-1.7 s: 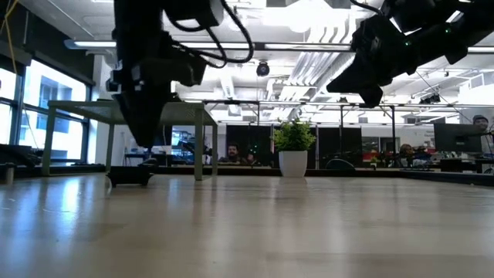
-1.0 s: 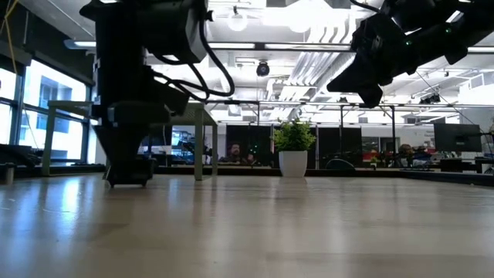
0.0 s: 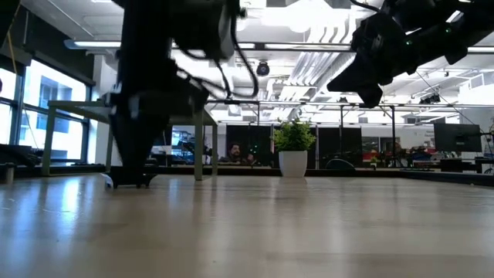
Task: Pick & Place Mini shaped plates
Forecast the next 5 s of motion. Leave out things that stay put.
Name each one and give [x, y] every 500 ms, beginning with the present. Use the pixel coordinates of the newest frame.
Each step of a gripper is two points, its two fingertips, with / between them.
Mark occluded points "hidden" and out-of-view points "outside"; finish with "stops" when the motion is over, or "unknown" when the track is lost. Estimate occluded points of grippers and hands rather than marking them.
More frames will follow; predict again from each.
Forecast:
small black square plate: [129, 180] [129, 180] [129, 178] [129, 175] [182, 115] [209, 77] [176, 52] [150, 57] [140, 79] [136, 93] [133, 98]
robot's left gripper: [132, 167]/[137, 171] [134, 173]/[139, 178] [121, 183]/[125, 188] [126, 173]/[127, 173] [183, 109]/[183, 109] [207, 79]/[207, 79] [172, 42]/[172, 42] [145, 53]/[145, 53] [129, 82]/[129, 82] [129, 91]/[129, 92] [131, 86]/[130, 88]

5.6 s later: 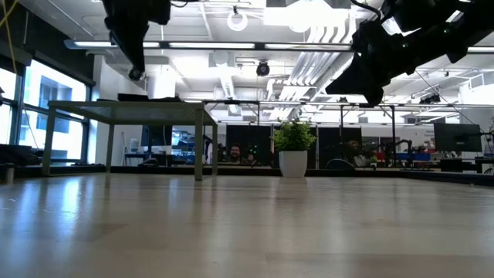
black flared mini plate: hidden hidden hidden hidden hidden hidden [83, 67] [169, 49] [169, 72] [170, 93] [168, 97]
robot's left gripper: [142, 73]/[142, 73] [136, 74]/[136, 74] [26, 68]/[31, 60] outside outside outside [79, 44]/[79, 44] [177, 34]/[177, 34] [162, 65]/[162, 65] [164, 87]/[164, 87] [164, 90]/[164, 90]

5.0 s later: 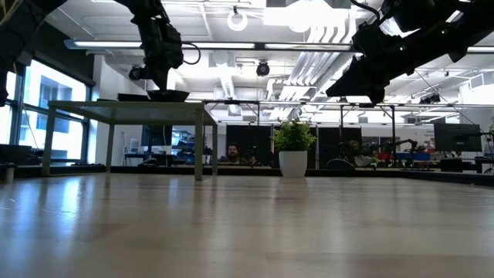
robot's left gripper: [164, 90]/[164, 90] [163, 89]/[166, 86] [228, 44]/[228, 44] [287, 52]/[287, 52] [253, 57]/[253, 57] [173, 60]/[173, 60] [130, 63]/[130, 63] [125, 92]/[125, 92] [120, 99]/[120, 99] [126, 72]/[126, 72] [136, 80]/[136, 80]
robot's right gripper: [326, 94]/[326, 95] [326, 96]/[327, 96] [327, 89]/[328, 89] [355, 63]/[355, 64] [371, 60]/[371, 61] [382, 53]/[382, 53] [381, 44]/[381, 44] [378, 85]/[378, 85] [377, 80]/[377, 80] [378, 87]/[378, 87] [378, 87]/[378, 87]

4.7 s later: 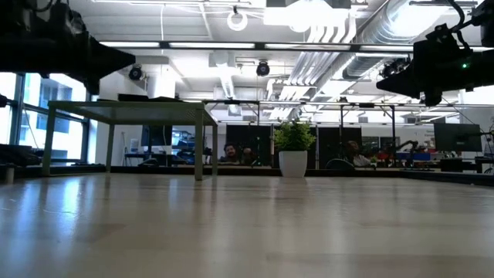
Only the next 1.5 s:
robot's left gripper: [135, 60]/[135, 60] [136, 79]/[136, 79] stops

